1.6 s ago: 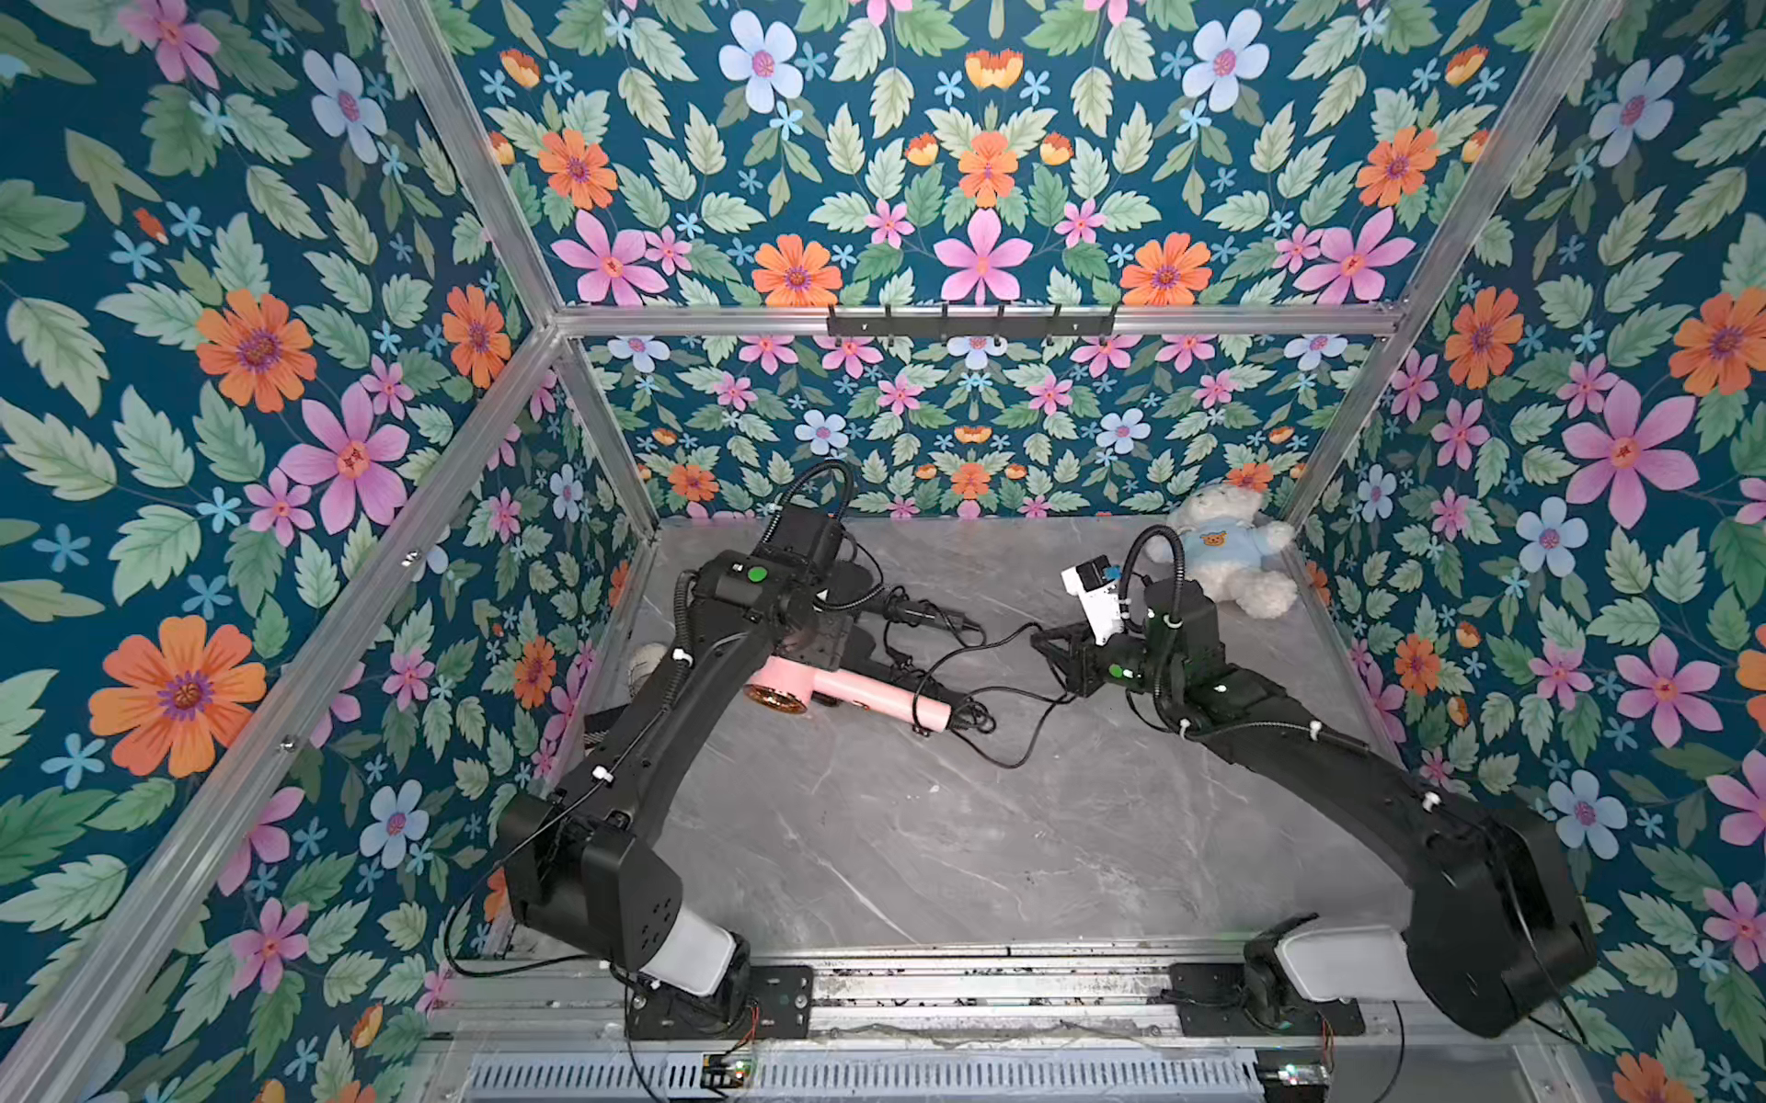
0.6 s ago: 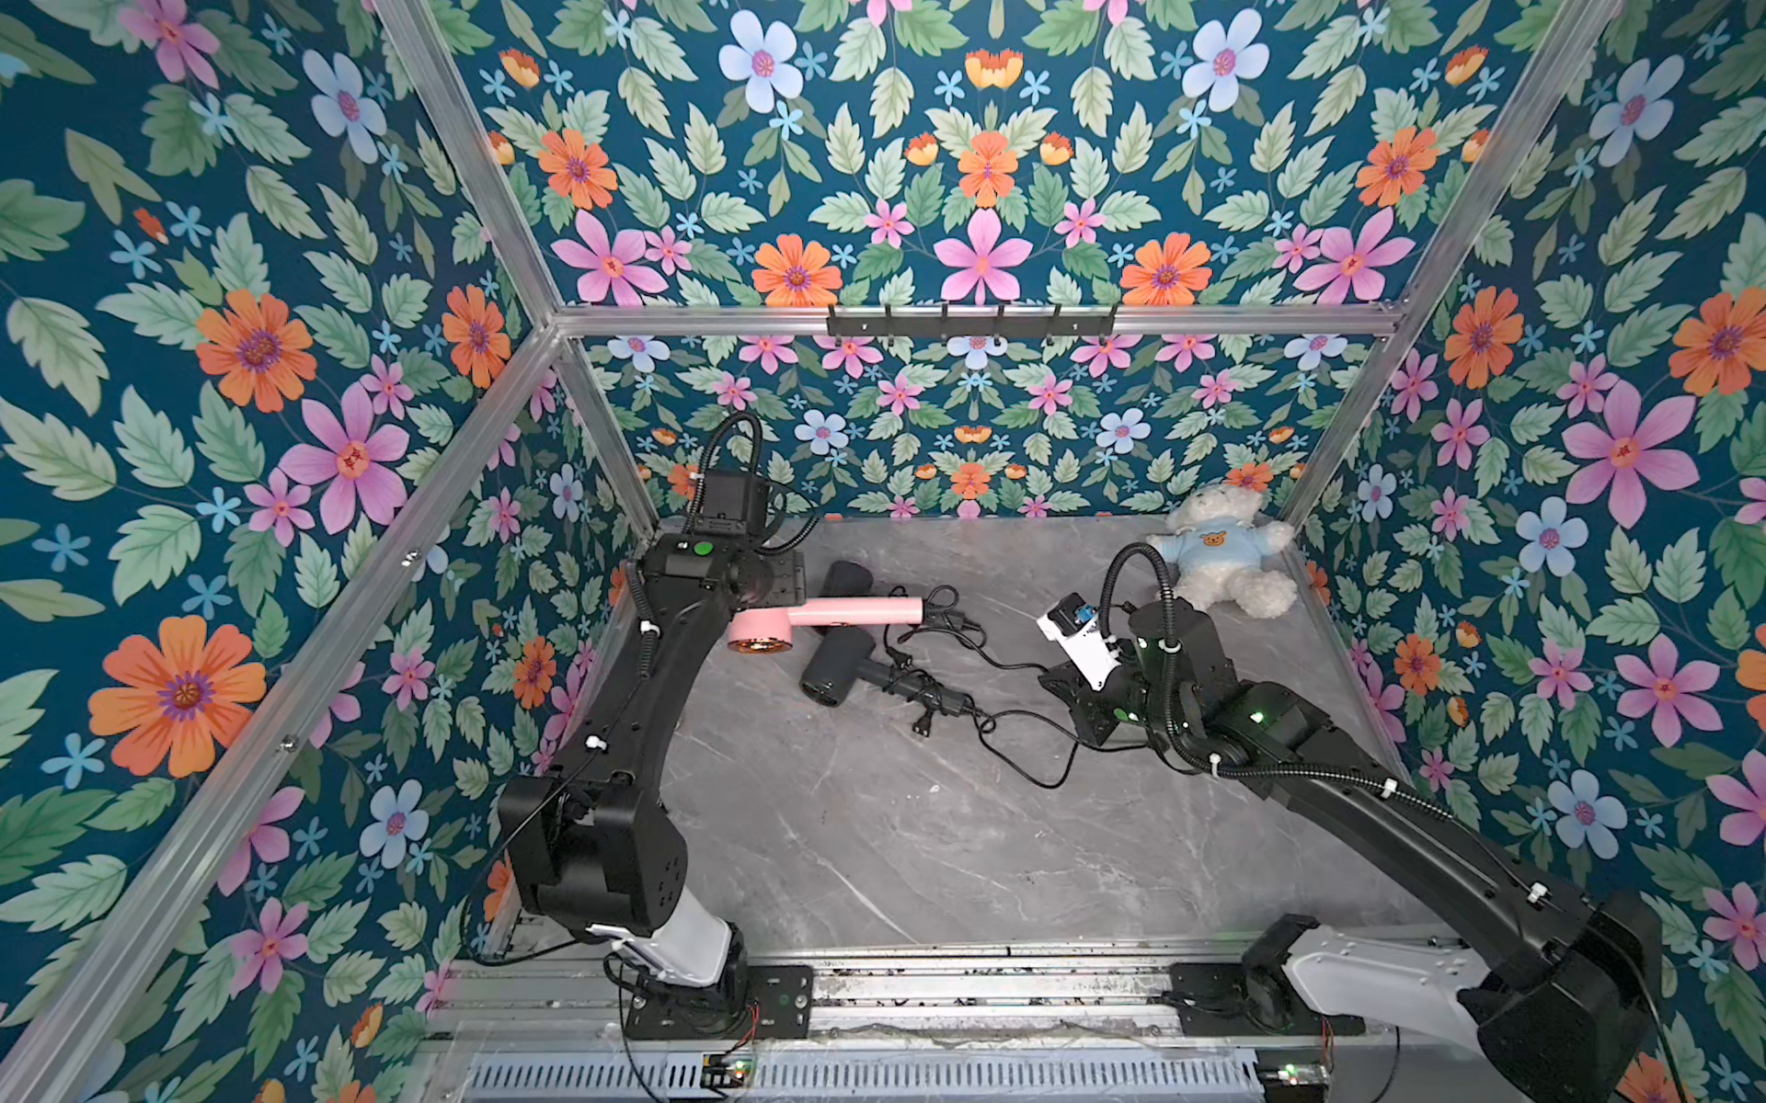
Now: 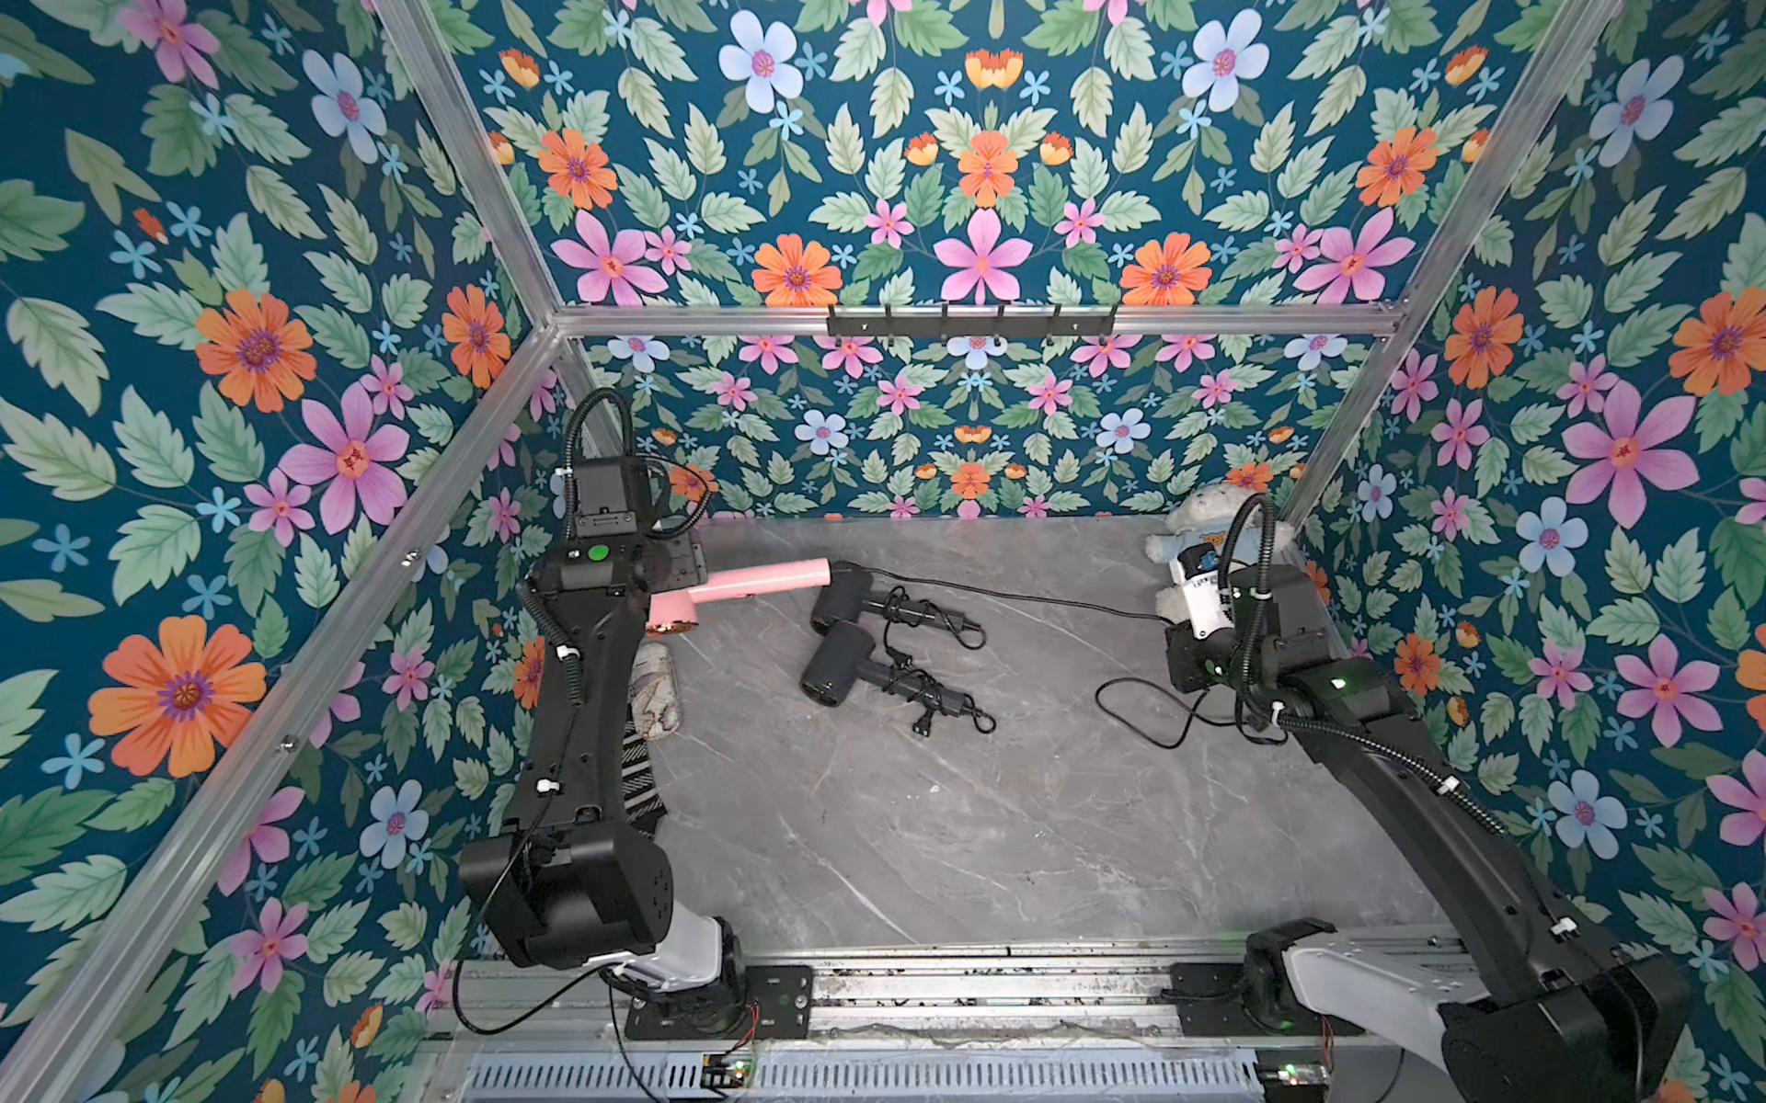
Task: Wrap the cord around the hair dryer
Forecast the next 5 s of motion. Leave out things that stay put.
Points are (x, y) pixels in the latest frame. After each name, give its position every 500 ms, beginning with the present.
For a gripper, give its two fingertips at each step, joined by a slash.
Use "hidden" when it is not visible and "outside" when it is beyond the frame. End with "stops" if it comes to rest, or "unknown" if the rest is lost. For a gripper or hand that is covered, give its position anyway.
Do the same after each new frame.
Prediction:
pink hair dryer: (720, 587) (780, 619) (840, 650) (900, 681) (875, 642) (850, 604) (864, 601) (878, 670) (902, 669) (908, 639) (906, 609)
black power cord: (1098, 654) (1093, 659) (1087, 665) (1082, 670) (1066, 681) (1051, 692) (1045, 704) (1028, 690) (1046, 700) (1038, 703) (1013, 690)
robot's left gripper: (619, 566)/(681, 555) (679, 562)/(734, 548) (807, 580)/(861, 582) (857, 622)/(903, 635) (836, 592)/(874, 581) (775, 611)/(813, 581) (755, 589)/(807, 572) (810, 605)/(859, 623) (856, 623)/(900, 631) (846, 619)/(880, 599) (846, 599)/(878, 574)
robot's right gripper: (1173, 635)/(1176, 634) (1119, 672)/(1121, 671) (1046, 643)/(1048, 641) (1084, 605)/(1086, 604) (1066, 653)/(1068, 651) (1022, 695)/(1024, 693) (1011, 673)/(1013, 671) (1014, 610)/(1015, 608) (1031, 628)/(1033, 626) (1018, 642)/(1020, 641) (1011, 659)/(1038, 654)

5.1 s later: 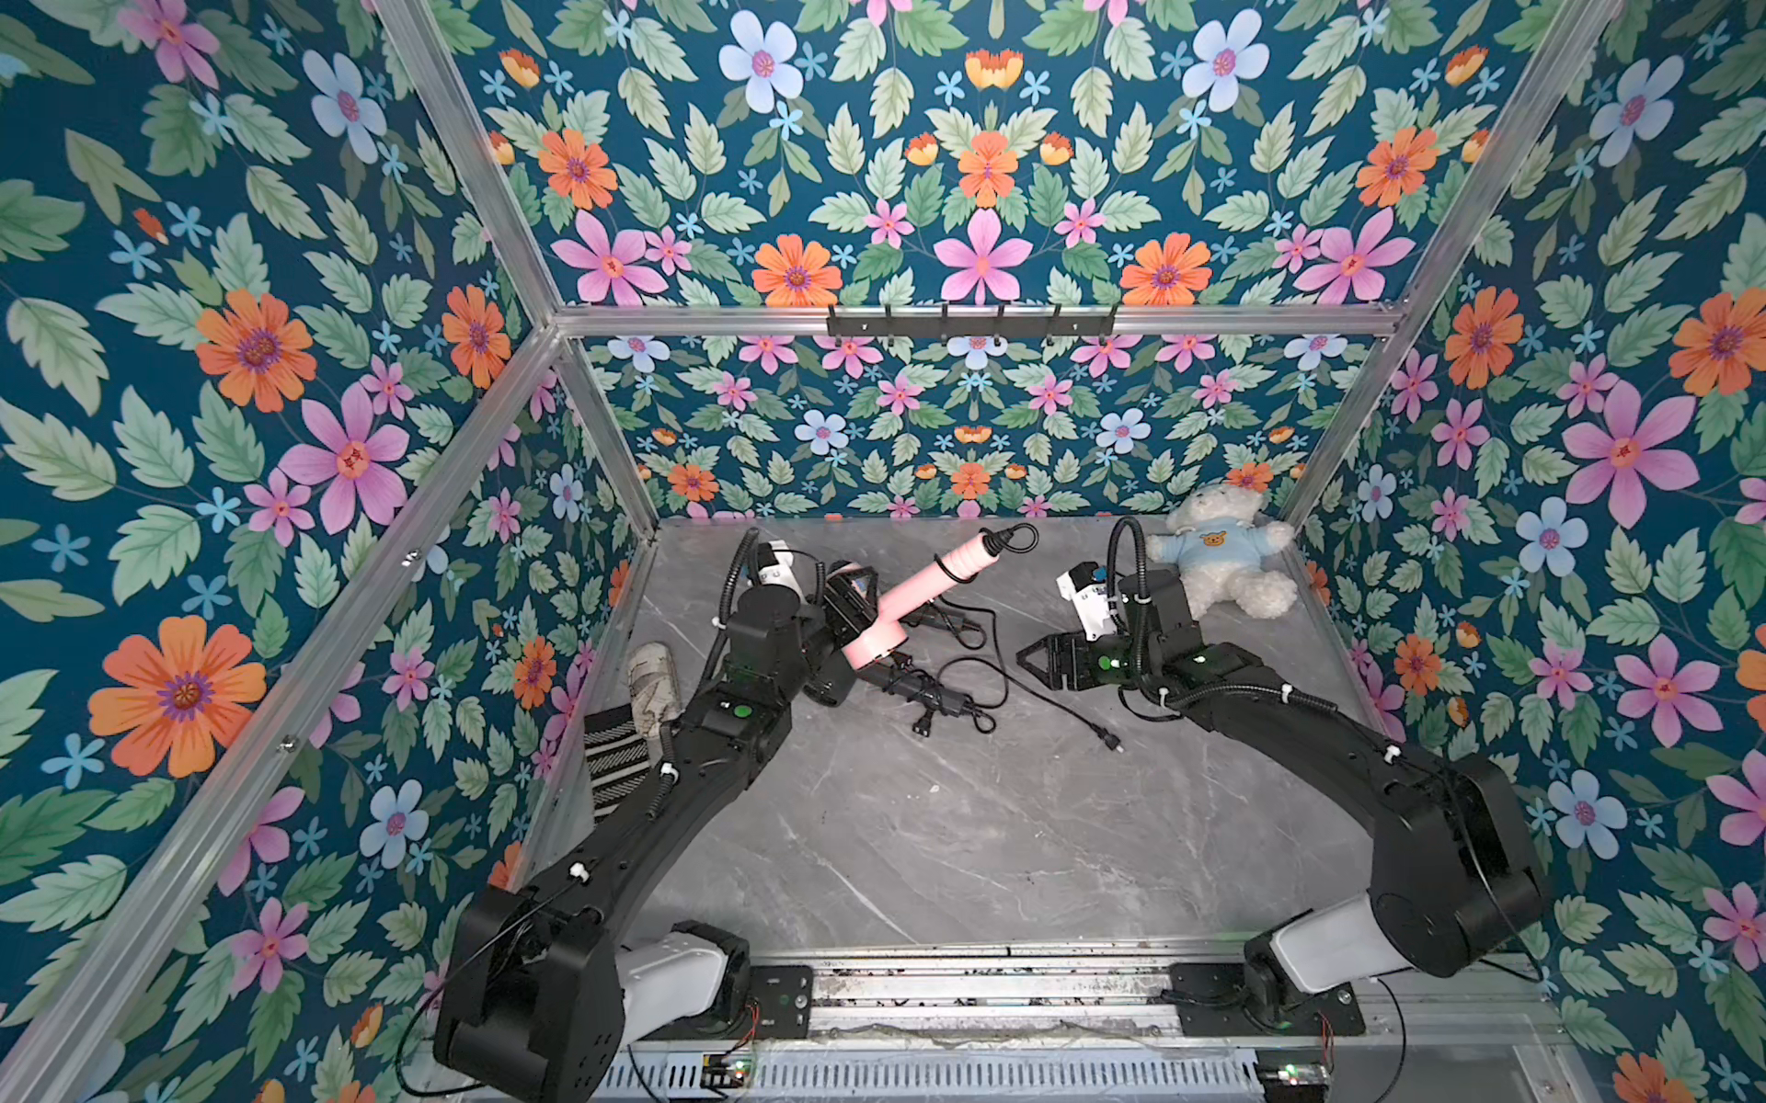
pink hair dryer: (902, 604) (907, 597) (911, 596) (915, 594) (891, 575) (888, 576) (926, 636) (929, 653) (909, 636) (888, 616) (872, 596)
black power cord: (996, 670) (972, 644) (960, 637) (956, 635) (956, 631) (967, 621) (1012, 610) (1021, 605) (1018, 604) (1028, 606) (1040, 610)
robot's left gripper: (837, 596)/(872, 571) (835, 590)/(876, 568) (846, 579)/(887, 560) (855, 575)/(896, 557) (836, 575)/(876, 553) (781, 562)/(828, 538) (874, 590)/(922, 596) (915, 598)/(954, 606) (876, 600)/(916, 593) (826, 607)/(866, 590) (816, 584)/(854, 564)
robot's right gripper: (1018, 657)/(1053, 651) (1045, 692)/(1086, 669) (1013, 676)/(1041, 651) (998, 677)/(1028, 646) (1027, 674)/(1029, 673) (1029, 669)/(1030, 667) (1055, 528)/(1057, 526) (1074, 534)/(1077, 533) (1081, 571)/(1084, 569) (1128, 623)/(1130, 621) (1127, 682)/(1129, 681)

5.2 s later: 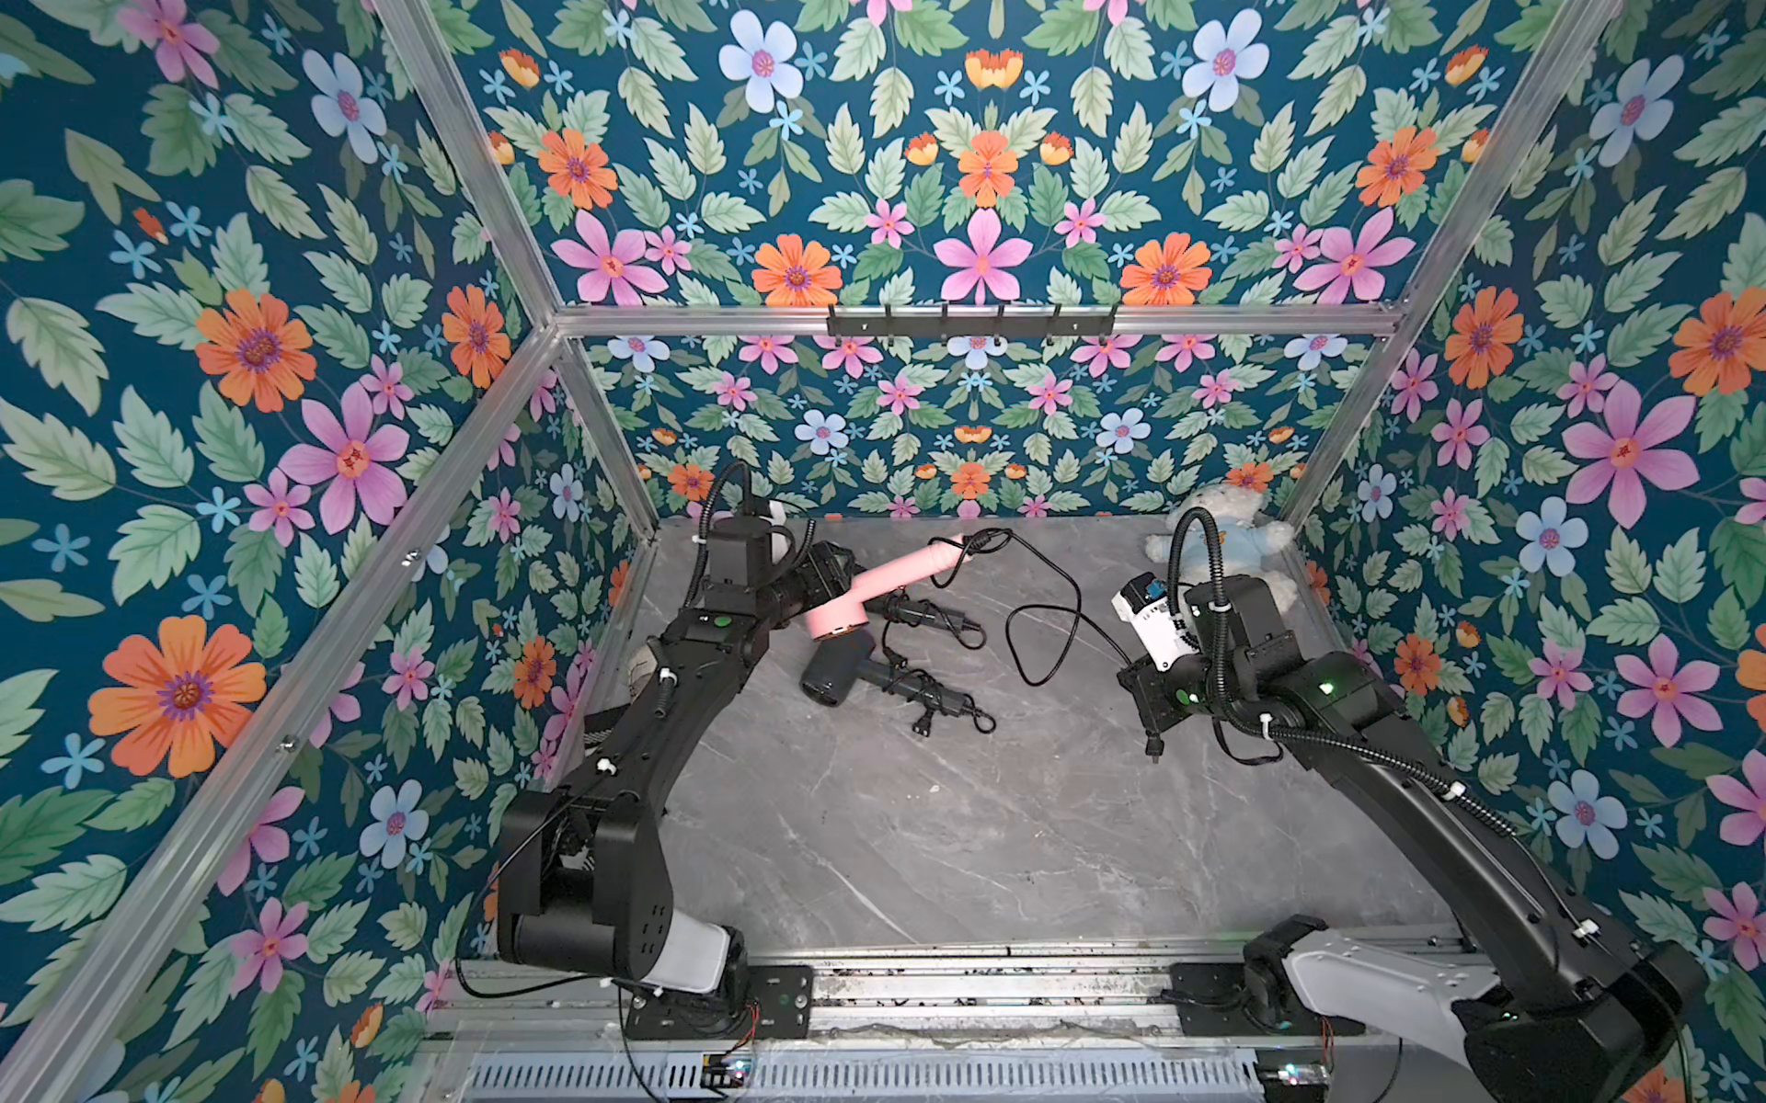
pink hair dryer: (866, 587) (886, 590) (908, 594) (914, 609) (923, 650) (933, 666) (954, 645) (948, 655) (943, 665) (938, 677) (939, 695)
black power cord: (1043, 612) (999, 590) (1035, 633) (1047, 667) (1055, 653) (1052, 662) (1047, 689) (1051, 702) (1056, 715) (1067, 730) (1100, 751)
robot's left gripper: (811, 573)/(851, 555) (833, 572)/(874, 556) (864, 571)/(905, 559) (848, 583)/(891, 567) (873, 619)/(920, 615) (914, 657)/(951, 667) (921, 580)/(946, 574) (825, 595)/(871, 566) (811, 592)/(867, 578) (861, 621)/(914, 640) (867, 623)/(920, 644)
robot's right gripper: (1118, 679)/(1121, 677) (1096, 675)/(1134, 651) (1060, 611)/(1097, 590) (1060, 616)/(1062, 614) (1069, 589)/(1070, 587) (1079, 593)/(1081, 592) (1040, 634)/(1041, 633) (1007, 660)/(1008, 659) (1030, 646)/(1031, 645) (1059, 659)/(1060, 657) (1092, 676)/(1093, 674)

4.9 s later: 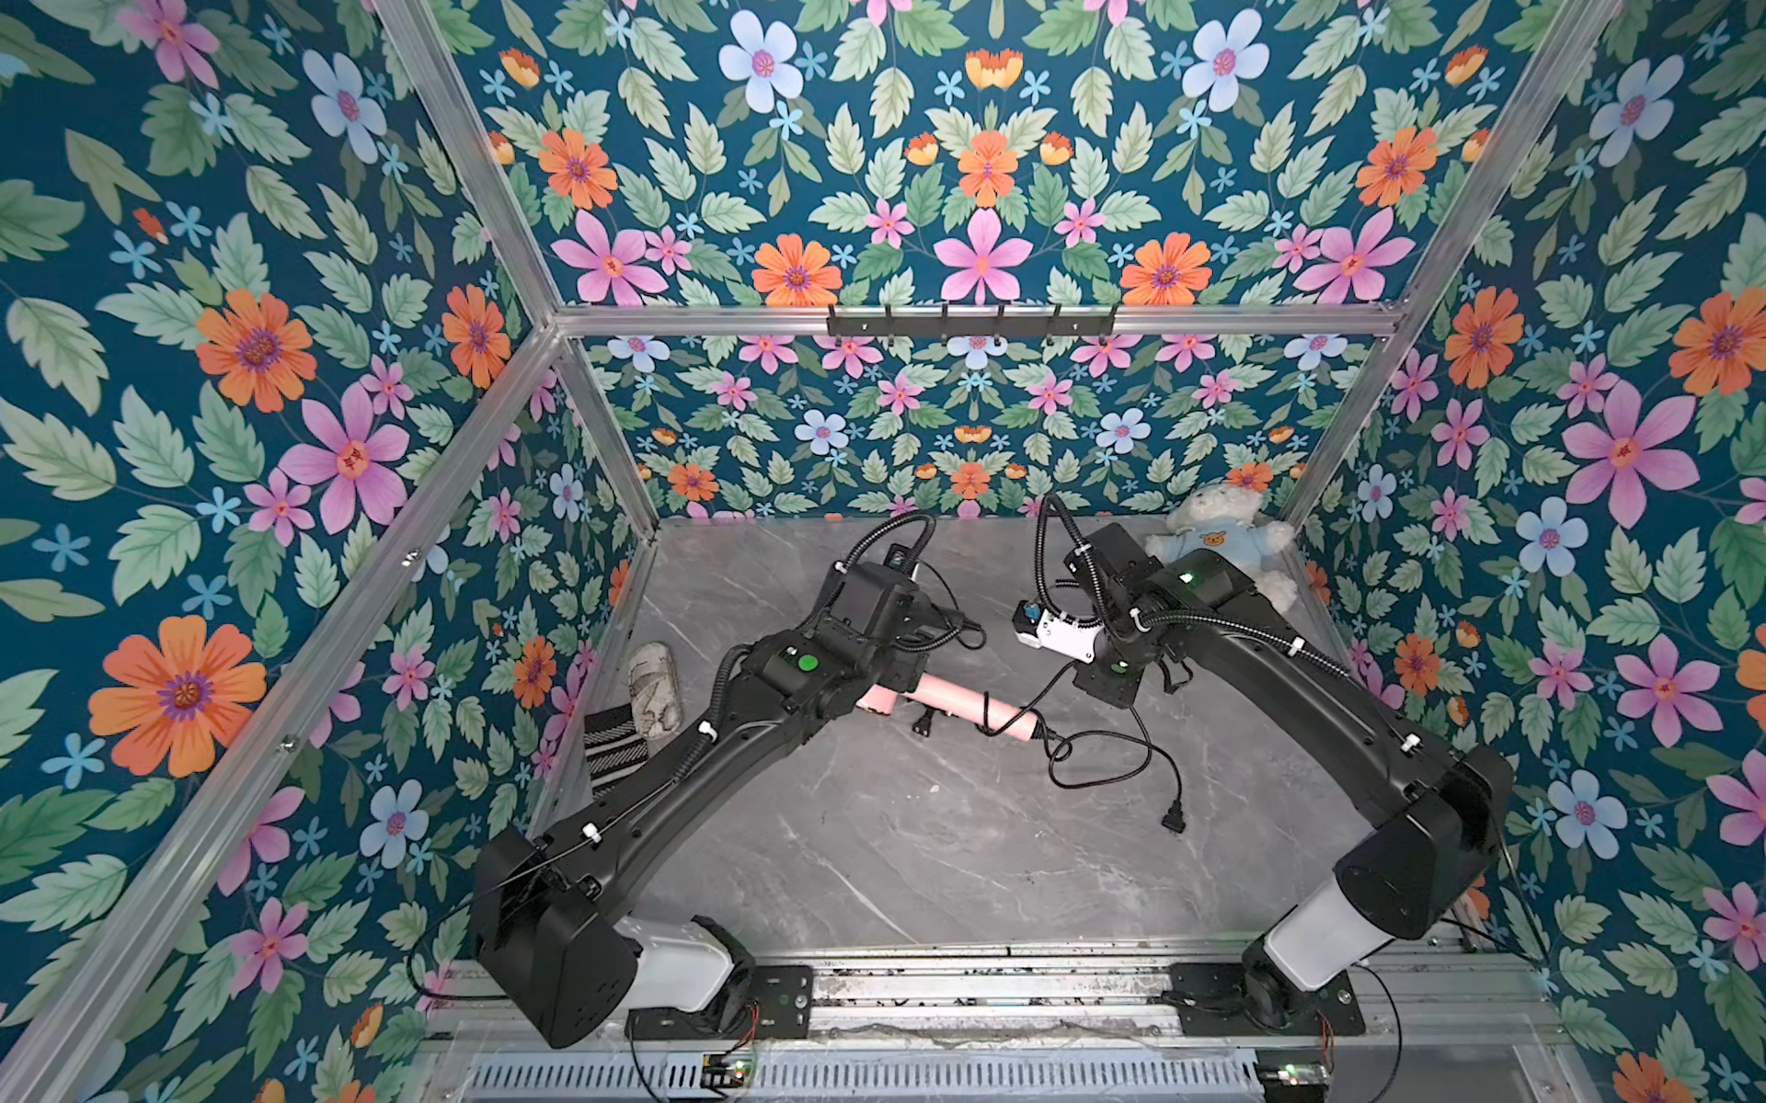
pink hair dryer: (935, 695) (950, 683) (932, 629) (913, 582) (901, 574) (885, 574) (870, 574) (886, 590) (947, 678) (929, 646) (868, 597)
black power cord: (1098, 750) (1097, 744) (1051, 709) (1005, 643) (1000, 621) (997, 608) (977, 634) (960, 651) (1008, 642) (1019, 631) (1012, 624)
robot's left gripper: (865, 624)/(918, 646) (927, 634)/(973, 660) (881, 592)/(929, 596) (833, 564)/(880, 547) (843, 553)/(890, 538) (801, 570)/(848, 546) (784, 570)/(830, 542) (784, 588)/(836, 569) (902, 635)/(948, 643) (908, 609)/(938, 613) (811, 575)/(841, 551)
robot's right gripper: (1090, 679)/(1090, 677) (1058, 682)/(1059, 680) (1009, 685)/(1010, 682) (1002, 671)/(1010, 661) (1017, 677)/(1026, 667) (1029, 709)/(1036, 704) (1029, 723)/(1030, 723) (1016, 698)/(1017, 696) (1052, 577)/(1053, 576) (1090, 631)/(1092, 630) (1089, 688)/(1090, 688)

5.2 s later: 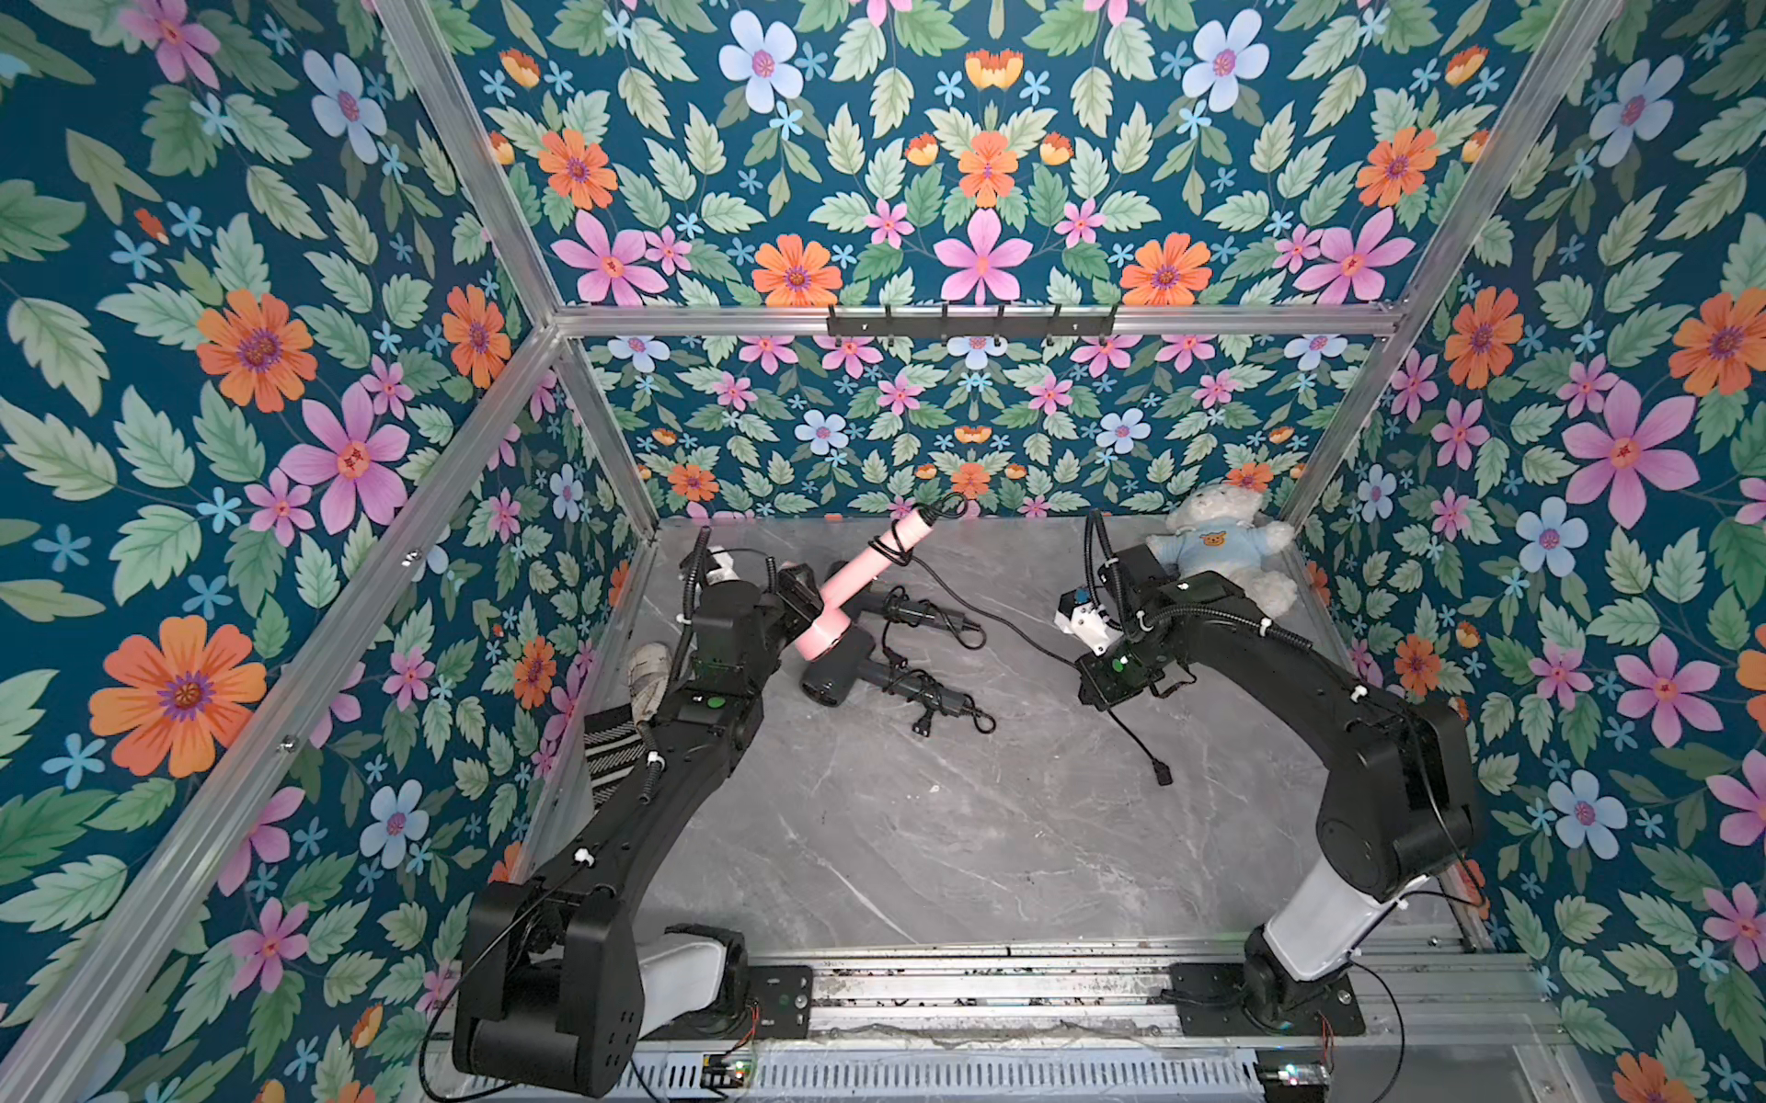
pink hair dryer: (847, 587) (847, 608) (890, 625) (936, 684) (937, 682) (914, 636) (893, 613) (900, 614) (933, 623) (928, 630) (946, 685)
black power cord: (1010, 623) (988, 639) (984, 622) (1003, 629) (1016, 640) (1012, 624) (986, 624) (979, 627) (1004, 623) (1009, 646) (1022, 680)
robot's left gripper: (769, 598)/(804, 568) (735, 643)/(776, 609) (788, 613)/(841, 603) (880, 631)/(928, 649) (890, 626)/(933, 642) (845, 598)/(882, 585) (806, 622)/(843, 590) (788, 621)/(838, 598) (827, 603)/(880, 598) (833, 610)/(885, 604) (865, 631)/(917, 640)
robot's right gripper: (1084, 700)/(1085, 699) (1051, 716)/(1052, 714) (1031, 637)/(1032, 635) (1029, 565)/(1030, 563) (1072, 609)/(1074, 608) (1054, 649)/(1056, 649) (1031, 669)/(1032, 669) (997, 636)/(998, 635) (1003, 601)/(1005, 600) (999, 646)/(1001, 645) (1048, 627)/(1049, 625)

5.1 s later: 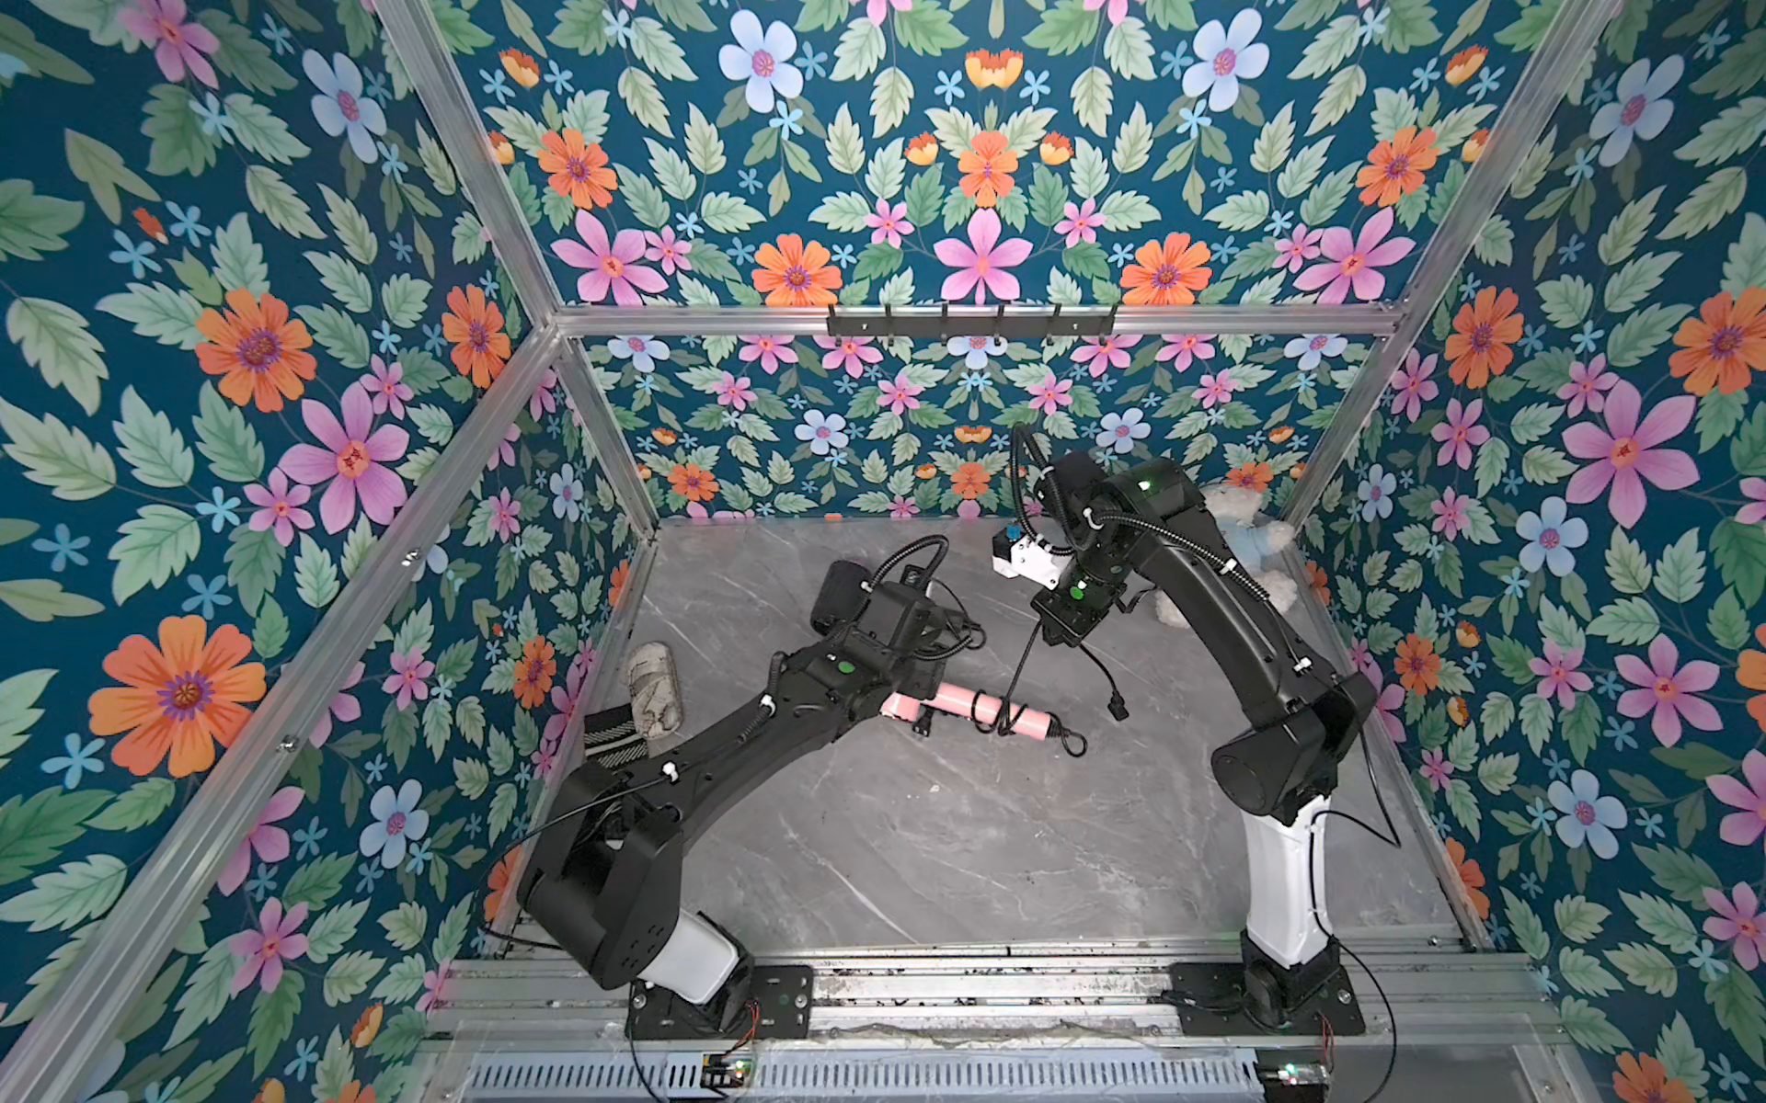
pink hair dryer: (952, 703) (958, 708) (972, 679) (978, 654) (974, 632) (970, 609) (969, 607) (971, 615) (971, 606) (959, 599) (946, 596)
black power cord: (1027, 689) (1044, 724) (1055, 711) (1065, 686) (1058, 653) (1043, 616) (1038, 610) (1040, 620) (1040, 613) (1036, 597) (1032, 587)
robot's left gripper: (886, 644)/(935, 661) (919, 631)/(965, 659) (930, 609)/(977, 629) (932, 593)/(981, 610) (919, 572)/(972, 577) (903, 565)/(956, 562) (915, 570)/(966, 569) (921, 569)/(972, 574) (921, 555)/(971, 560) (917, 549)/(967, 552) (875, 555)/(924, 547)
robot's right gripper: (1051, 638)/(1052, 637) (1046, 665)/(1048, 665) (1032, 662)/(1042, 655) (1038, 656)/(1061, 639) (1063, 640)/(1086, 626) (1066, 677)/(1086, 662) (1059, 665)/(1074, 643) (1053, 680)/(1053, 658) (1038, 697)/(1037, 675) stops

